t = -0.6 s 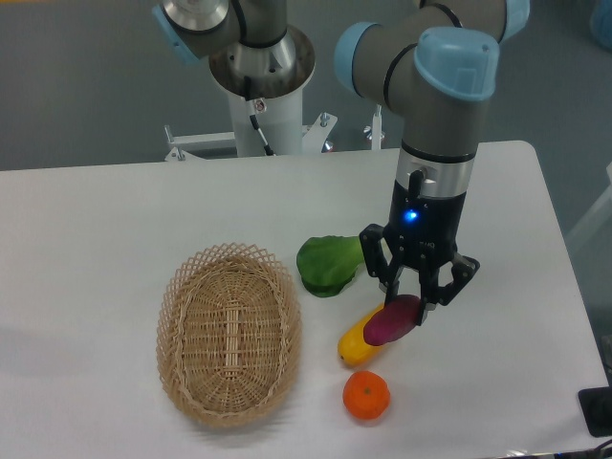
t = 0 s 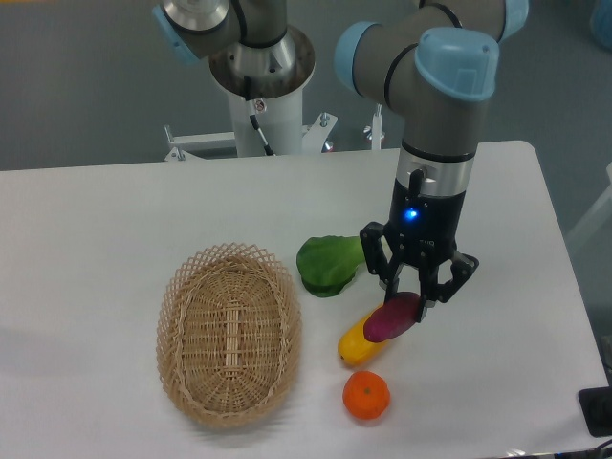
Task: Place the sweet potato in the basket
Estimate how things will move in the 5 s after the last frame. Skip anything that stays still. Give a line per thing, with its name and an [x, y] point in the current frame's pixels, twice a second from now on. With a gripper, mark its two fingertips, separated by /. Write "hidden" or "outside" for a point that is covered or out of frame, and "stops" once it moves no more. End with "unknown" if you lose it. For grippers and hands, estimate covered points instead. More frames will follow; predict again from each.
purple sweet potato: [392, 317] [360, 324] [327, 330] [276, 331] [243, 335] [236, 336] [240, 340] [253, 355] stops
gripper: [413, 316]/[395, 308] [414, 316]/[396, 308] [349, 329]/[333, 321] [281, 316]/[267, 310] [258, 325]/[246, 318] [258, 327]/[245, 320] [260, 327]/[243, 318] [275, 334]/[237, 312] [285, 340]/[239, 316] [343, 336]/[285, 321] [391, 294]/[336, 270]

